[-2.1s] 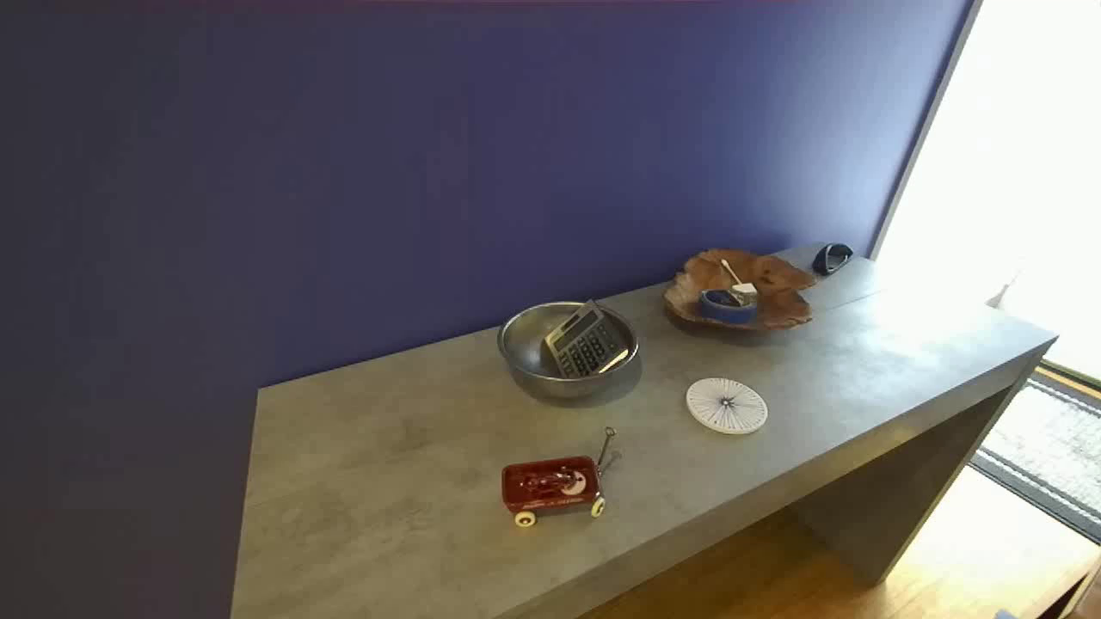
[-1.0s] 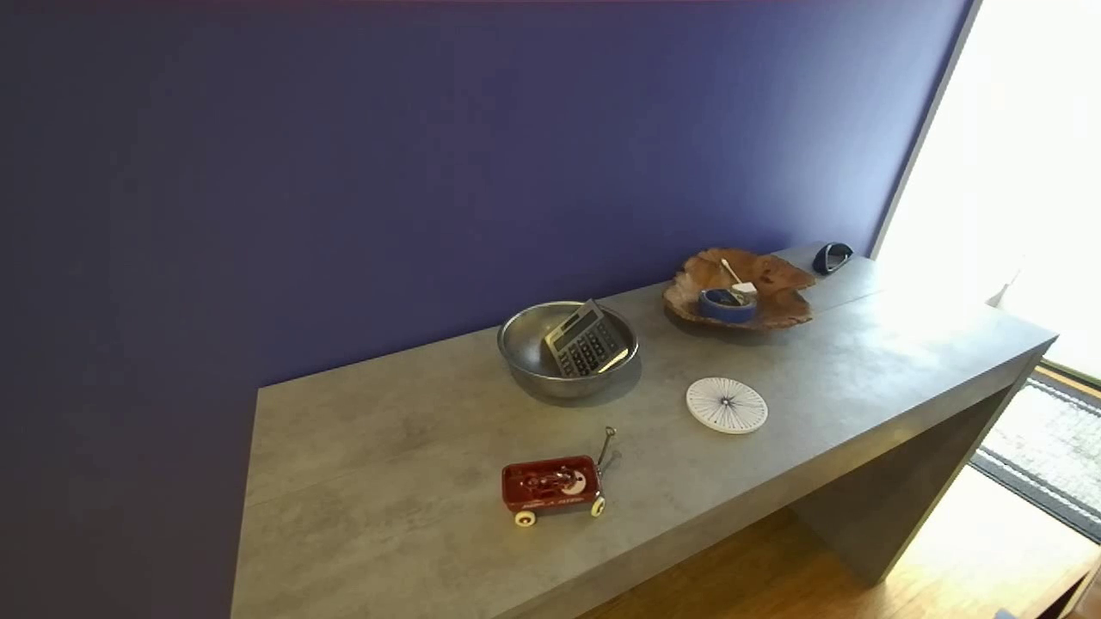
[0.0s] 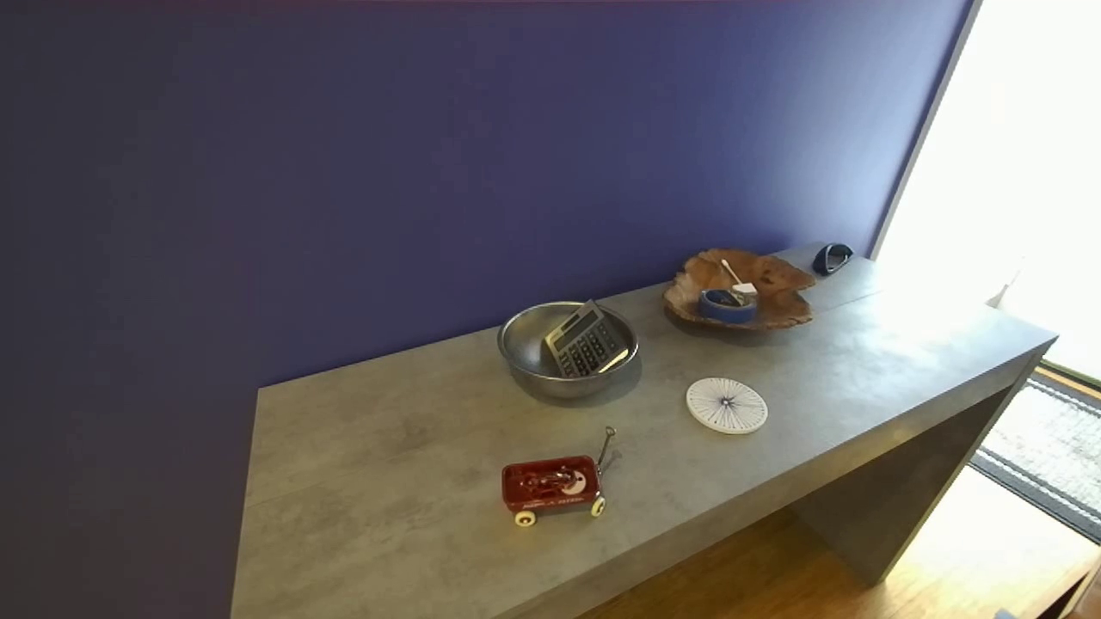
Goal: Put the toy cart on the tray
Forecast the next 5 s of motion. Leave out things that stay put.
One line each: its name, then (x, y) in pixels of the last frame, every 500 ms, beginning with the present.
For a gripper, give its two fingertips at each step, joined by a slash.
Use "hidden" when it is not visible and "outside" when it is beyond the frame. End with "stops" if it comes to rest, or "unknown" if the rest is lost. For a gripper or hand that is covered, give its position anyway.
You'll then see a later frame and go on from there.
gripper: outside (1002, 31)/outside (906, 262)/outside (841, 270)/(979, 372) (682, 350)/(736, 450) (634, 378)/(671, 474) (633, 378)/(670, 473) (574, 376)/(619, 446) (566, 392)/(594, 459) (565, 435)/(597, 505) (522, 442)/(545, 514)

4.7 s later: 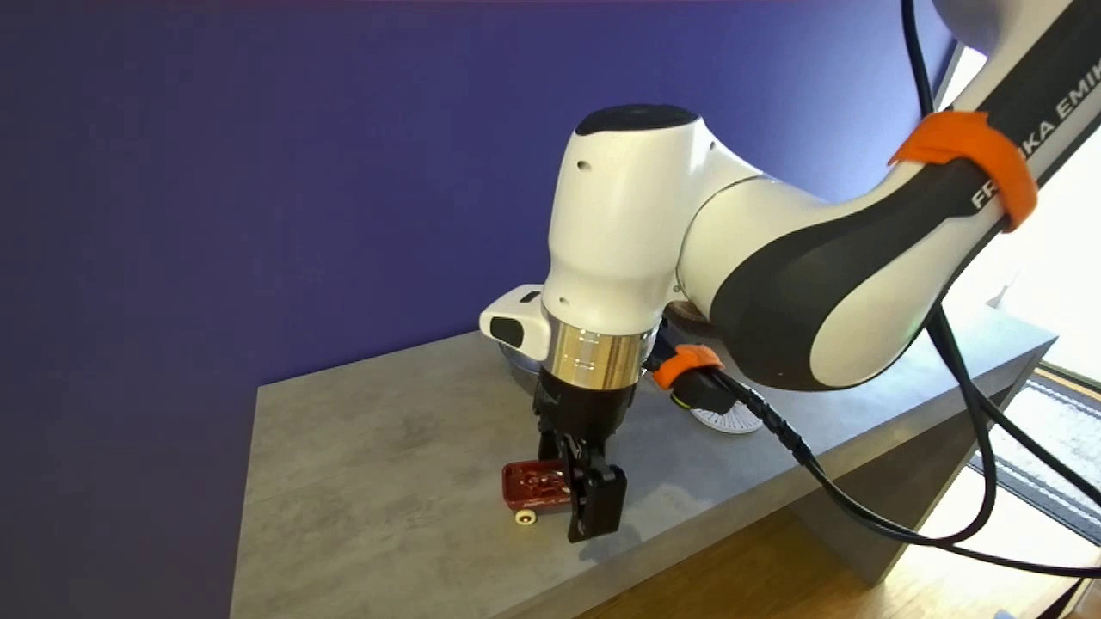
red toy cart: (554, 485) (554, 485) (554, 485) (549, 478) (561, 432) (593, 349) (612, 327) (660, 292) (692, 272) (725, 265) (744, 271)
gripper: (550, 457)/(579, 530) (524, 429)/(545, 498) (531, 441)/(549, 507) (539, 458)/(551, 504) (530, 440)/(539, 474) (583, 334)/(594, 361) (594, 314)/(598, 338) (660, 272)/(653, 288) (685, 272)/(674, 285) (734, 256)/(719, 268) (750, 272)/(734, 282)

